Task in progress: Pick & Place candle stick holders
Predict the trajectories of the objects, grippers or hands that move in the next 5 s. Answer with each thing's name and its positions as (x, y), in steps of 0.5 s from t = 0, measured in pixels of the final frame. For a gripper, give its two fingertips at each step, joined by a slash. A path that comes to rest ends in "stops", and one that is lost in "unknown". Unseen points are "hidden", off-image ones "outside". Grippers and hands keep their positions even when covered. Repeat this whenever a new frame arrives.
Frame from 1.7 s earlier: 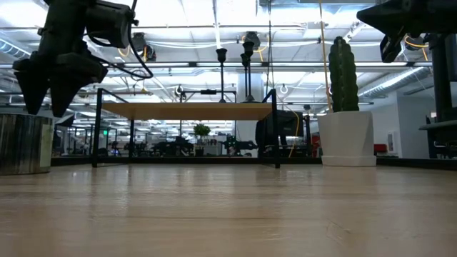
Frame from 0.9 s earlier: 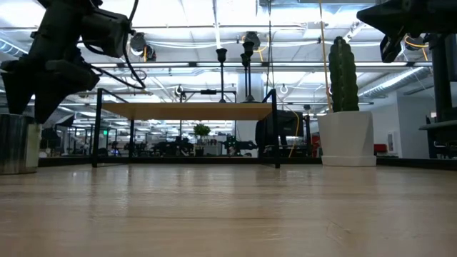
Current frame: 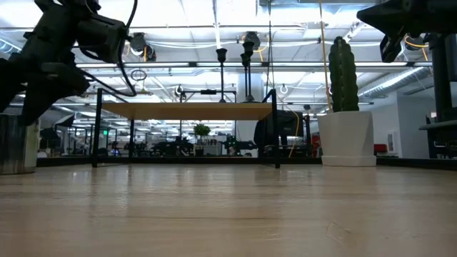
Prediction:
shiny ribbed metal candle holder: (9, 144) (7, 144) (6, 144) (6, 144) (8, 144) (56, 145) (94, 145) (105, 145) stops
robot's left gripper: outside/(16, 123) outside/(7, 122) outside/(8, 124) outside/(31, 129) (26, 129)/(73, 129) (75, 131)/(118, 118) (131, 109)/(164, 78) (96, 110)/(131, 88) (104, 111)/(134, 91) (102, 111)/(135, 91) (95, 123)/(131, 108)

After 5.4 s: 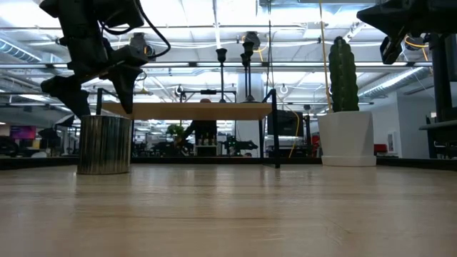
robot's left gripper: (94, 128)/(131, 114) (96, 127)/(130, 114) (93, 128)/(126, 113) (94, 129)/(128, 117) (76, 131)/(102, 126) (78, 130)/(98, 127) (86, 130)/(97, 128) (92, 129)/(98, 128) (92, 129)/(98, 128) (92, 129)/(99, 128) (90, 129)/(104, 128)

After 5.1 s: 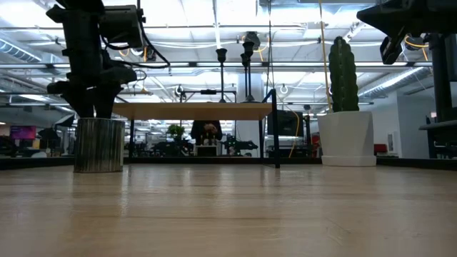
shiny ribbed metal candle holder: (100, 145) (100, 145) (100, 145) (102, 145) (112, 126) (135, 41) (147, 53) (159, 64) (163, 75) (156, 84) (149, 94)
robot's left gripper: (92, 129)/(105, 127) (91, 131)/(104, 131) (92, 135)/(104, 135) (97, 135)/(98, 135) (101, 129)/(101, 129) (123, 46)/(123, 45) (146, 8)/(146, 8) (158, 50)/(158, 50) (153, 73)/(153, 73) (141, 86)/(141, 86) (140, 90)/(140, 90)

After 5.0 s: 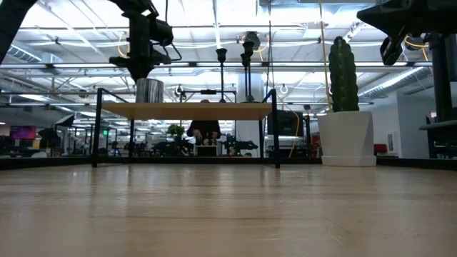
robot's left gripper: (140, 90)/(140, 90) (140, 91)/(140, 91) (137, 90)/(139, 90) (129, 78)/(139, 78) (127, 42)/(137, 37) (129, 6)/outside outside outside outside outside outside

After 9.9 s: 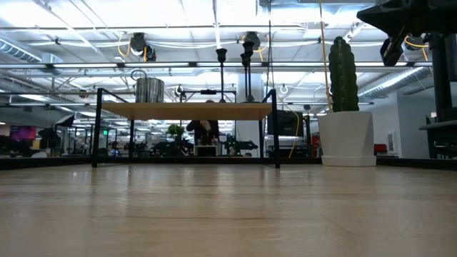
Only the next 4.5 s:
shiny ribbed metal candle holder: hidden (2, 59) (93, 38) (155, 19) (176, 31) (186, 49) (186, 63) (187, 76) (186, 81) (185, 86)
robot's left gripper: outside outside (99, 52)/(99, 52) (146, 25)/(146, 25) (162, 34)/(162, 34) (172, 46)/(172, 46) (171, 61)/(171, 61) (176, 72)/(176, 72) (179, 77)/(179, 77) (178, 77)/(178, 77)

